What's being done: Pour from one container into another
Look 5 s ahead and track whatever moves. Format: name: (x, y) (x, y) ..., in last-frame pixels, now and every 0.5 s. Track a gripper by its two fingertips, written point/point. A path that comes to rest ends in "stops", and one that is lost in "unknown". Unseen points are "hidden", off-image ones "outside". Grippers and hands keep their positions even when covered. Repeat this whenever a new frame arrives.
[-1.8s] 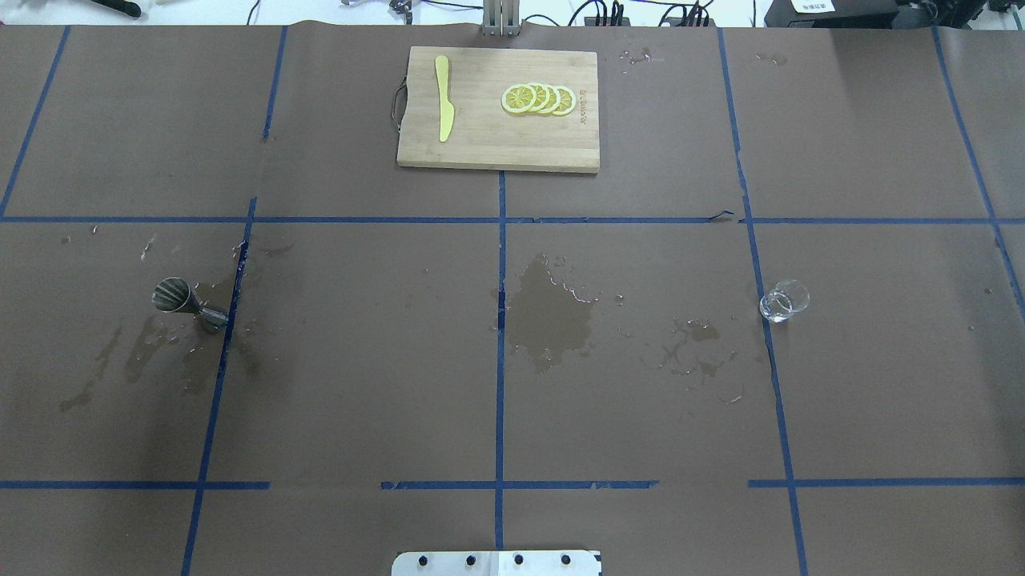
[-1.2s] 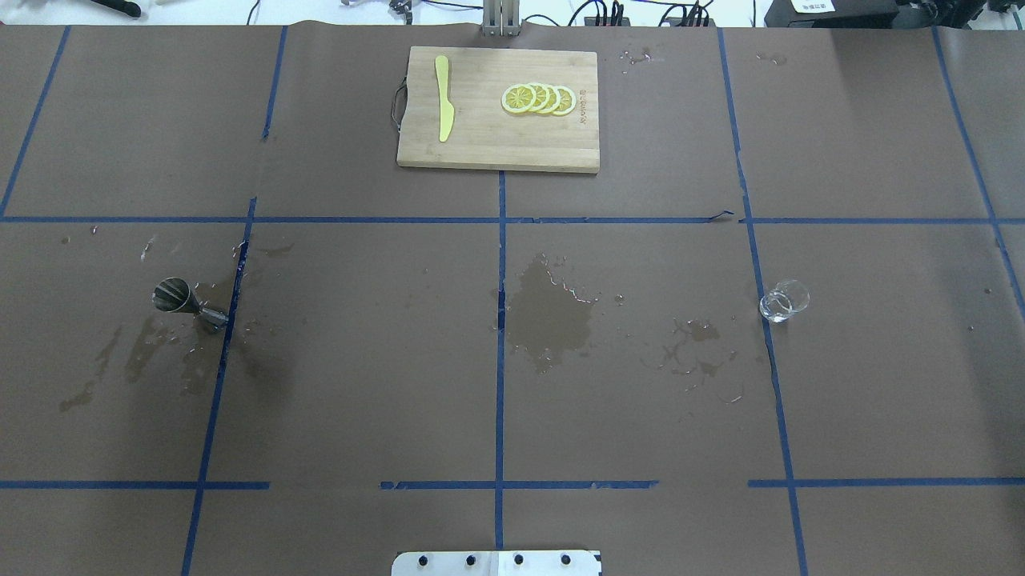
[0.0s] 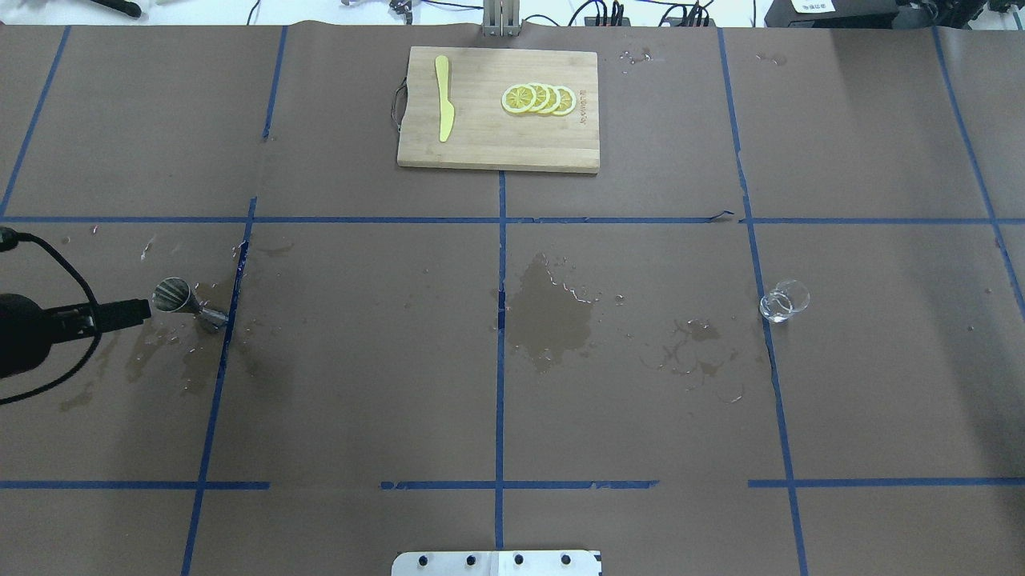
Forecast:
steel jigger: (191, 304) (191, 304) (191, 304) (191, 304) (191, 304) (191, 304) (190, 304) (188, 304) (183, 300) (185, 290) (195, 283)
robot's left gripper: (76, 315)/(145, 307) (130, 359)/(195, 346) (144, 335)/(208, 322) (157, 319)/(218, 305) (149, 308)/(211, 295) (157, 303)/(218, 291) (168, 301)/(224, 291) (177, 296)/(212, 290) (188, 290)/(202, 288) (197, 280)/(210, 278) (208, 274)/(222, 272)
robot's right gripper: outside outside outside (982, 272)/outside (924, 304)/(999, 320) (914, 323)/(988, 337) (918, 336)/(993, 350) (912, 345)/(987, 359) (909, 354)/(983, 366) (901, 353)/(977, 360) (872, 355)/(947, 357)

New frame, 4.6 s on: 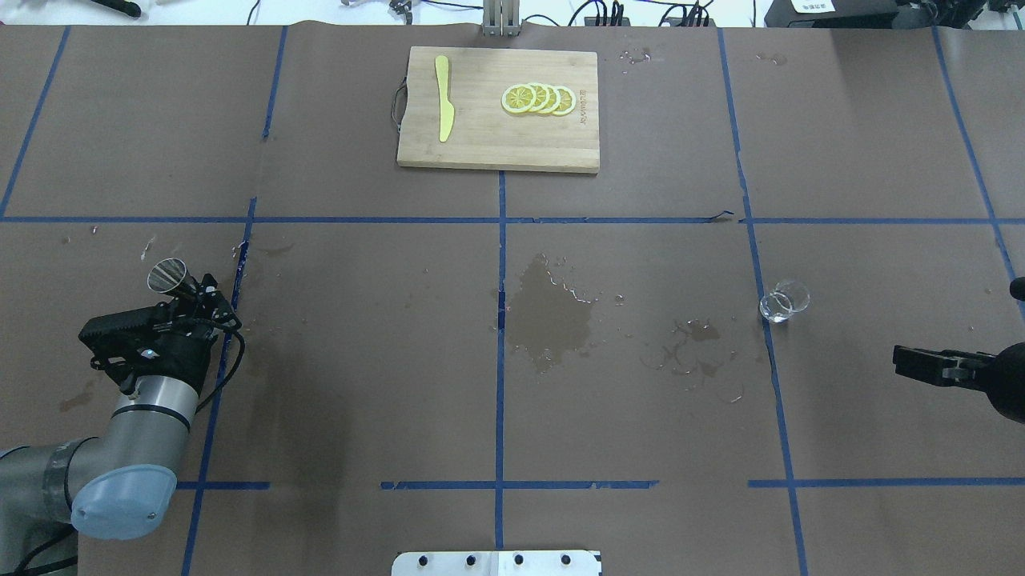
steel jigger: (186, 288) (196, 282) (205, 279) (210, 280) (215, 280) (221, 279) (232, 277) (238, 276) stops
robot's left gripper: (198, 279)/(211, 276) (210, 272)/(224, 271) (218, 270)/(232, 268) (222, 270)/(236, 269) (231, 271)/(245, 270) (233, 270)/(247, 269) (250, 268)/(264, 269) (254, 265)/(268, 267) stops
robot's right gripper: (898, 354)/(975, 360) (867, 353)/(941, 355) (828, 329)/(894, 327) (790, 321)/(853, 315) (764, 324)/(825, 317) (759, 319)/(820, 311) (760, 299)/(821, 292) (756, 296)/(817, 290) (745, 296)/(805, 290) stops

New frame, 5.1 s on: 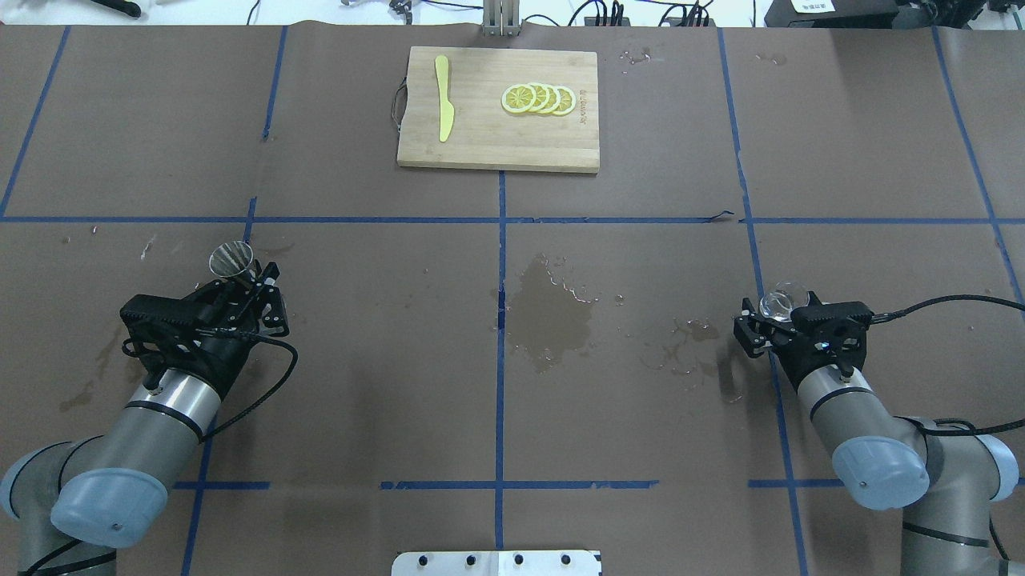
steel jigger: (245, 275) (245, 275) (245, 275) (263, 274) (298, 271) (356, 275) (441, 299) (490, 313) (497, 302) (505, 290) (514, 288)
small clear glass cup: (785, 301) (785, 301) (785, 300) (780, 289) (770, 269) (749, 250) (691, 240) (647, 231) hidden hidden hidden
robot's left gripper: (261, 263)/(275, 265) (261, 263)/(275, 265) (261, 263)/(275, 265) (261, 264)/(275, 266) (275, 261)/(289, 263) (374, 263)/(388, 268) (482, 319)/(494, 326) (497, 314)/(507, 324) (498, 305)/(508, 315) (505, 289)/(515, 299) (523, 285)/(533, 295)
robot's right gripper: (747, 301)/(806, 295) (749, 300)/(808, 295) (757, 294)/(803, 289) (763, 285)/(794, 282) (751, 261)/(784, 255) (722, 249)/(755, 237) (647, 242)/(678, 224) (628, 240)/(659, 217) (616, 237)/(645, 210) (593, 249)/(620, 219) (580, 258)/(605, 228)

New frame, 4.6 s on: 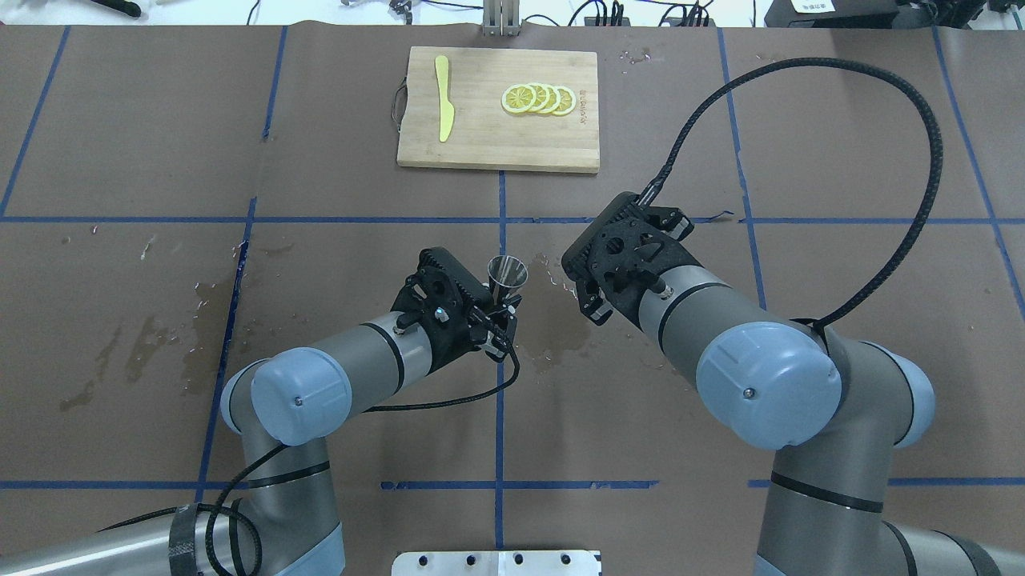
steel jigger: (506, 288) (515, 288) (524, 288) (529, 288) (530, 288) hidden hidden hidden hidden (532, 288) (532, 288)
small clear glass cup: hidden hidden hidden hidden (588, 213) (578, 215) (568, 217) (560, 221) stops
robot's left gripper: (509, 288)/(519, 298) (524, 286)/(534, 295) (529, 288)/(539, 298) stops
robot's right gripper: (589, 252)/(616, 223) (580, 258)/(605, 227) (573, 240)/(597, 208) (575, 231)/(598, 199) (571, 235)/(592, 202) (561, 236)/(581, 202) (562, 230)/(580, 194) (561, 231)/(575, 195) (561, 231)/(572, 194) stops

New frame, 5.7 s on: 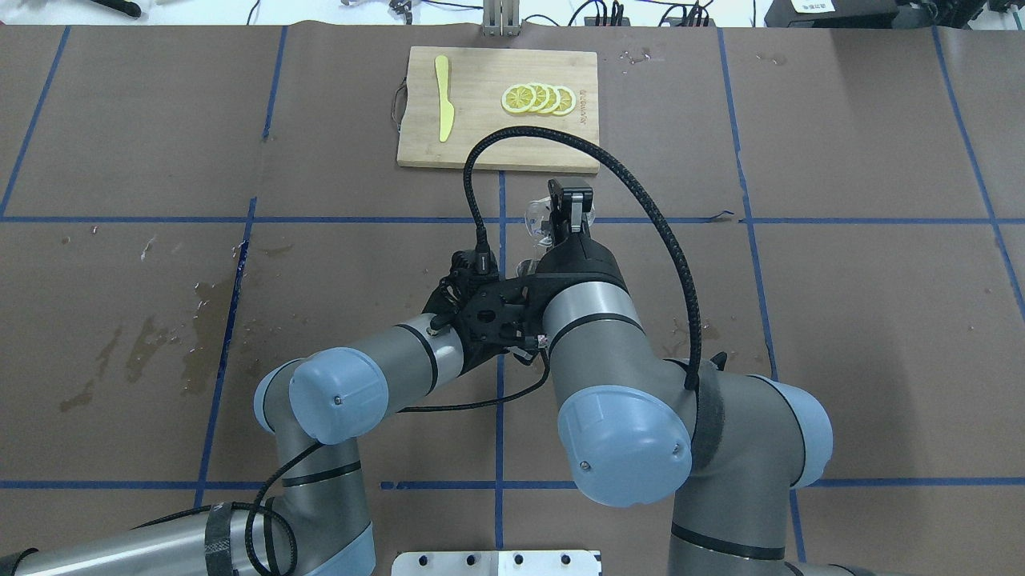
steel jigger: (532, 288) (532, 288) (532, 288) (532, 288) (532, 288) (531, 288) (530, 287) (529, 287) (527, 276) (500, 257) (424, 228)
small clear glass cup: (548, 219) (555, 215) (557, 211) (556, 210) (553, 210) (556, 206) (572, 191) (589, 177) (633, 184) (677, 210) (718, 237)
robot's left gripper: (534, 292)/(544, 302) (534, 292)/(544, 302) (535, 292)/(545, 302) (534, 291)/(545, 301) (534, 292)/(544, 302) (534, 292)/(544, 301) (534, 290)/(544, 300) (534, 289)/(544, 299) (532, 279)/(543, 289) (519, 262)/(530, 271) (441, 238)/(453, 242)
robot's right gripper: (554, 221)/(557, 184) (559, 214)/(558, 178) (559, 211)/(558, 174) (555, 214)/(554, 178) (552, 214)/(550, 178) (546, 211)/(546, 174) (549, 195)/(554, 157) (578, 181)/(595, 144) (612, 184)/(644, 155) (653, 201)/(691, 183) (690, 232)/(728, 221)

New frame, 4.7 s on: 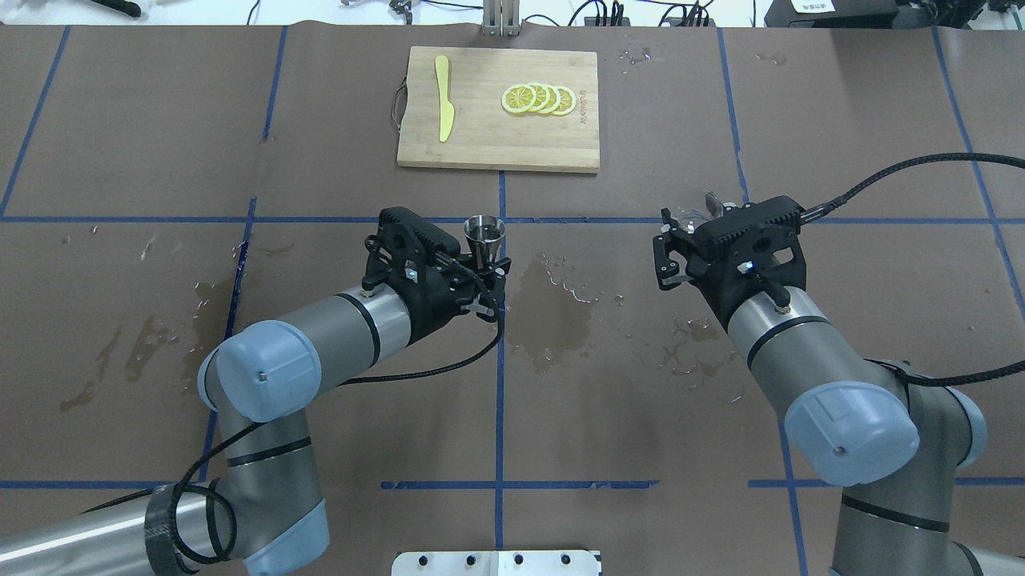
steel jigger: (484, 248) (375, 217) (249, 202) (200, 214) (152, 225) (137, 243) (148, 265) (158, 287) (168, 297) (178, 303) (185, 310)
small clear glass cup: (695, 224) (735, 247) (768, 266) (789, 264) (809, 263) (814, 268) (806, 277) (798, 286) stops
robot's left gripper: (495, 254)/(507, 261) (383, 224)/(395, 227) (265, 203)/(278, 205) (188, 187)/(201, 186) (151, 209)/(165, 207) (144, 227)/(158, 225) (148, 249)/(162, 247) (169, 268)/(183, 266) (179, 275)/(192, 274) (188, 285)/(202, 284) (190, 288)/(204, 287)
robot's right gripper: (667, 212)/(705, 198) (707, 248)/(744, 241) (737, 254)/(770, 258) (767, 242)/(800, 248) (791, 247)/(821, 253) (778, 263)/(809, 265) (771, 274)/(802, 275) stops

